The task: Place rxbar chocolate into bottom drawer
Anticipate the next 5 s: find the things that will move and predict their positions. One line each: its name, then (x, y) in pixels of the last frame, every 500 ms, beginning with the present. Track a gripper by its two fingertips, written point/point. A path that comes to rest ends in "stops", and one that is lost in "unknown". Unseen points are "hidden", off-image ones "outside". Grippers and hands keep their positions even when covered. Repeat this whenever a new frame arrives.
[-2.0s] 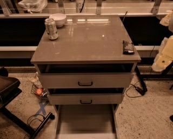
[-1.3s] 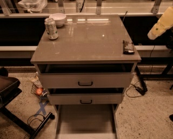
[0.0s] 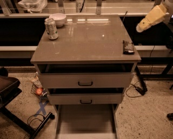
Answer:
robot gripper with yellow fingers: (138, 30)/(172, 25) (128, 27)/(171, 25) (125, 27)/(165, 29) (122, 28)/(161, 31) (116, 33)/(153, 35) (115, 36)/(151, 39) (114, 38)/(149, 42) (112, 40)/(146, 46) (110, 41)/(142, 49) (117, 44)/(139, 48) (125, 46)/(137, 48)

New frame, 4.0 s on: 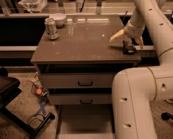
black rxbar chocolate bar: (129, 48) (129, 48) (130, 48) (126, 46) (127, 41) (132, 37) (144, 39) (152, 42) (153, 42) (164, 52) (171, 70)
robot gripper with yellow fingers: (110, 41)/(142, 49) (117, 44)/(139, 48) (125, 46)/(137, 48) (121, 43)/(132, 45) (121, 39)/(132, 41) (127, 35)/(138, 37) (139, 37)/(150, 39) (147, 40)/(158, 42) (148, 39)/(159, 42) (158, 48)/(168, 52) (167, 64)/(172, 71)

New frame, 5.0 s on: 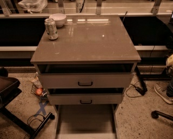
black rxbar chocolate bar: (171, 70) (167, 80) (163, 90) (157, 99) (145, 106) (138, 111) (135, 113) (127, 118) (120, 121) (114, 123) (107, 125)
robot gripper with yellow fingers: (167, 64)/(172, 71) (163, 74)/(170, 82) (158, 83)/(168, 92) (153, 93)/(162, 102) (143, 100)/(150, 110) (136, 106)/(141, 115) (133, 108)/(139, 117) (125, 113)/(130, 122) (118, 116)/(123, 125) (112, 118)/(116, 127) (106, 120)/(109, 129)

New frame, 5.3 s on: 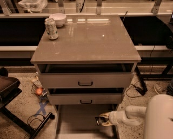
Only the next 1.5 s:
black rxbar chocolate bar: (101, 121) (99, 119) stops
robot gripper with yellow fingers: (100, 116)/(102, 124) (98, 114)/(99, 123) (97, 114)/(98, 122) (97, 114)/(98, 122)

